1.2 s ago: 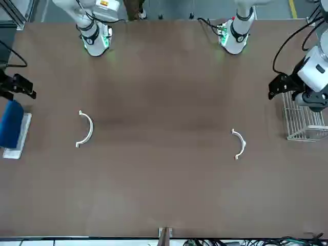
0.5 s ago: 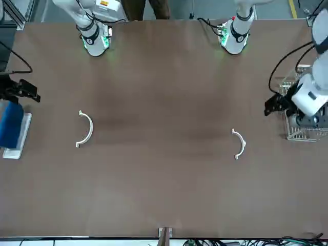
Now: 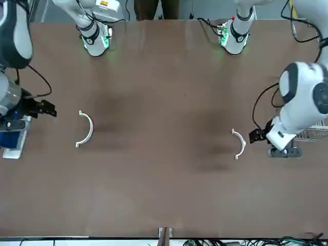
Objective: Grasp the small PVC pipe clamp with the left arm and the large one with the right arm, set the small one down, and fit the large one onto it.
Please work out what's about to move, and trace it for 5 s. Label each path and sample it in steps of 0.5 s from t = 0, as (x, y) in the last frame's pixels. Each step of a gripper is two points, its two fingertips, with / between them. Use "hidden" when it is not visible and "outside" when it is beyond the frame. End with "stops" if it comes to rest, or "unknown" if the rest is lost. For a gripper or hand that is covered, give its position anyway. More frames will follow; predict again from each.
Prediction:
small white PVC pipe clamp: (240, 144) (240, 144) (240, 144) (241, 143) (242, 144) (223, 142) (192, 136) (168, 131) (157, 126) (158, 127) (159, 129)
large white PVC pipe clamp: (86, 129) (86, 129) (86, 129) (86, 129) (84, 129) (83, 127) (83, 126) (79, 123) (74, 117) (87, 116) (99, 114)
left gripper: (55, 116)/(56, 111) (77, 126)/(78, 119) (86, 131)/(89, 125) (89, 133)/(93, 128) (88, 132)/(92, 128) (87, 130)/(91, 126) (87, 127)/(92, 124) (84, 125)/(89, 121) (80, 121)/(85, 118) (93, 121)/(97, 117) (105, 121)/(110, 117)
right gripper: (251, 143)/(250, 136) (240, 145)/(239, 138) (239, 145)/(241, 139) (242, 144)/(244, 139) (243, 145)/(246, 141) (225, 142)/(228, 139) (194, 137)/(197, 134) (170, 132)/(173, 129) (160, 127)/(164, 125) (161, 129)/(164, 126) (161, 131)/(165, 128)

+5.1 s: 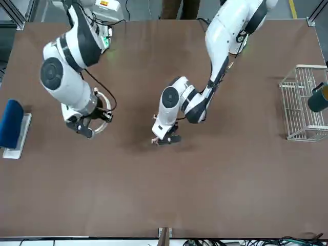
large white PVC pipe clamp: (101, 113) (124, 119) (147, 125) (161, 128) stops
left gripper: (108, 121)/(112, 117) (130, 125)/(135, 121) (153, 130)/(158, 126) (167, 133)/(172, 129) (167, 134)/(172, 130) (167, 134)/(172, 130) (166, 135)/(171, 131) (166, 137)/(173, 133) (162, 141)/(168, 136) (132, 138)/(135, 132) (78, 125)/(80, 117)
right gripper: (161, 131)/(165, 128) (197, 131)/(198, 126) (232, 130)/(231, 123) (257, 119)/(255, 111) (261, 109)/(259, 101) (262, 108)/(260, 100) (264, 106)/(263, 98) (268, 95)/(266, 88) (274, 95)/(273, 89) (274, 96)/(273, 89) (271, 97)/(270, 91)

